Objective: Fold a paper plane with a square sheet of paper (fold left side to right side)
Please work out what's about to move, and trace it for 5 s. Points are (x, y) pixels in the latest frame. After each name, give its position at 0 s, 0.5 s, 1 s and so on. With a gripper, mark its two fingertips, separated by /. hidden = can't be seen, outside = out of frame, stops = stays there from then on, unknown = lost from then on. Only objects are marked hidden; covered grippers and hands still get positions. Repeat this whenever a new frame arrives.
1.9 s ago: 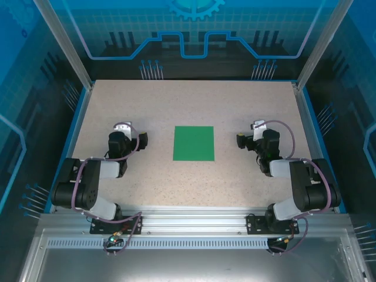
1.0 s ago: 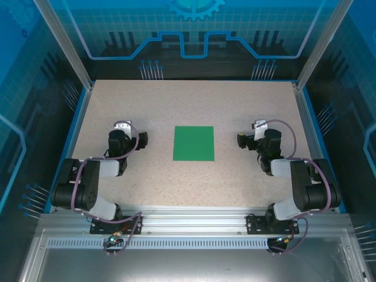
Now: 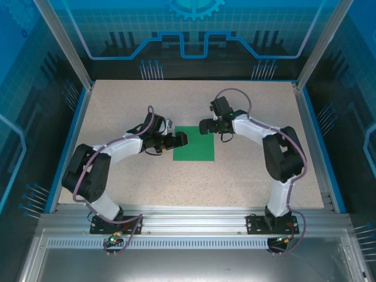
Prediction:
green paper sheet: (194, 143) (194, 143) (193, 142) (192, 142) (195, 134) (200, 128) (205, 123) (204, 126) (201, 133) (197, 144) (196, 150)
robot's left gripper: (171, 147)/(186, 143) (177, 154)/(192, 149) (177, 154)/(192, 148) (177, 153)/(192, 148) (165, 141)/(181, 136) (161, 131)/(176, 130) (175, 126)/(185, 128) (185, 129)/(188, 131) (182, 139)/(182, 139) (178, 156)/(179, 156) (179, 151)/(181, 151)
robot's right gripper: (204, 129)/(222, 128) (200, 135)/(218, 134) (197, 139)/(212, 137) (198, 143)/(205, 142) (199, 141)/(202, 140) (216, 126)/(218, 125) (218, 131)/(218, 130) (216, 135)/(216, 134) (215, 139)/(223, 137) (218, 143)/(228, 145) (207, 152)/(213, 153)

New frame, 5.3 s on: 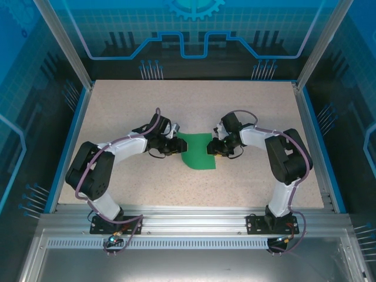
green paper sheet: (197, 150) (201, 150) (203, 149) (203, 149) (204, 150) (205, 150) stops
robot's left gripper: (181, 152)/(187, 150) (189, 151)/(198, 149) (194, 150)/(202, 148) (197, 151)/(204, 149) (198, 151)/(203, 149) (188, 149)/(198, 147) (187, 153)/(197, 148) (190, 153)/(200, 149) (192, 155)/(201, 151) (196, 155)/(204, 151) (197, 155)/(205, 151)
robot's right gripper: (208, 153)/(213, 154) (208, 154)/(213, 155) (212, 152)/(217, 154) (206, 137)/(211, 141) (200, 140)/(202, 142) (205, 145)/(205, 145) (206, 145)/(206, 145) (209, 144)/(210, 145) (210, 147)/(211, 147) (211, 147)/(216, 148) (220, 147)/(227, 150)

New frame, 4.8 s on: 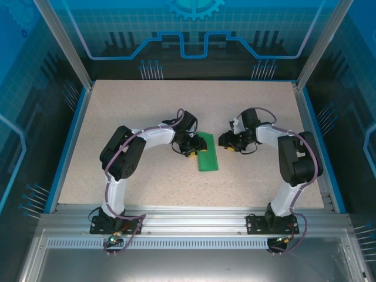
robot's left gripper: (197, 154)/(205, 151) (197, 155)/(206, 151) (197, 155)/(206, 151) (197, 155)/(206, 151) (197, 155)/(206, 151) (197, 155)/(206, 151) (197, 155)/(206, 151) (195, 154)/(206, 150) (204, 147)/(212, 145) (201, 155)/(208, 152) (197, 154)/(204, 152)
robot's right gripper: (218, 145)/(225, 148) (221, 147)/(227, 150) (221, 149)/(227, 151) (220, 150)/(223, 151) (216, 153)/(217, 154) (216, 153)/(217, 154) (213, 157)/(215, 157) stops

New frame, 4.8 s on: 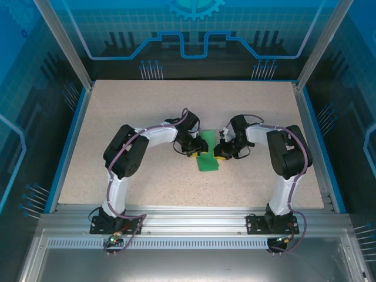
robot's left gripper: (198, 155)/(205, 153) (188, 151)/(195, 148) (200, 147)/(206, 146) (200, 147)/(206, 145) (193, 142)/(200, 140) (193, 138)/(198, 135) (200, 142)/(205, 140) (198, 139)/(204, 137) (188, 131)/(193, 128) (201, 148)/(207, 147) (202, 152)/(208, 150)

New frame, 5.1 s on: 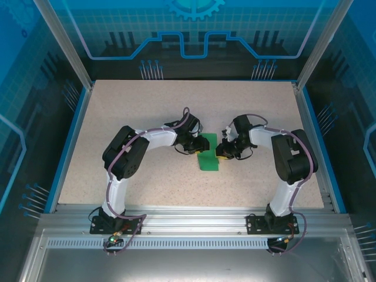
robot's left gripper: (202, 152)/(208, 150) (202, 152)/(208, 150) (202, 152)/(208, 151) (202, 156)/(208, 156) (203, 163)/(210, 164) (206, 170)/(212, 171) (207, 174)/(214, 175) (203, 161)/(209, 162) (176, 146)/(187, 144) (171, 147)/(183, 145) (171, 146)/(183, 145)
robot's right gripper: (215, 156)/(217, 157) (210, 140)/(211, 141) (211, 143)/(212, 144) (210, 144)/(212, 144) (210, 144)/(211, 144) (210, 144)/(211, 145) (210, 144)/(211, 145) (210, 143)/(215, 145) (212, 157)/(230, 159) (207, 165)/(221, 168) (204, 158)/(215, 161)

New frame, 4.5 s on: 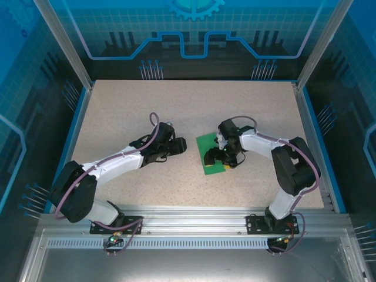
robot's left gripper: (171, 147)/(183, 145) (171, 146)/(183, 145) (169, 146)/(181, 144) (166, 143)/(179, 142) (166, 143)/(178, 142) (166, 143)/(178, 142) (182, 153)/(194, 157) (204, 168)/(217, 176) (205, 164)/(217, 172) (205, 165)/(214, 170) (208, 168)/(212, 170)
robot's right gripper: (207, 165)/(221, 168) (204, 158)/(215, 161) (209, 157)/(209, 157) (204, 155)/(204, 155) (201, 158)/(201, 158) (200, 160)/(206, 162) (201, 148)/(207, 150) stops

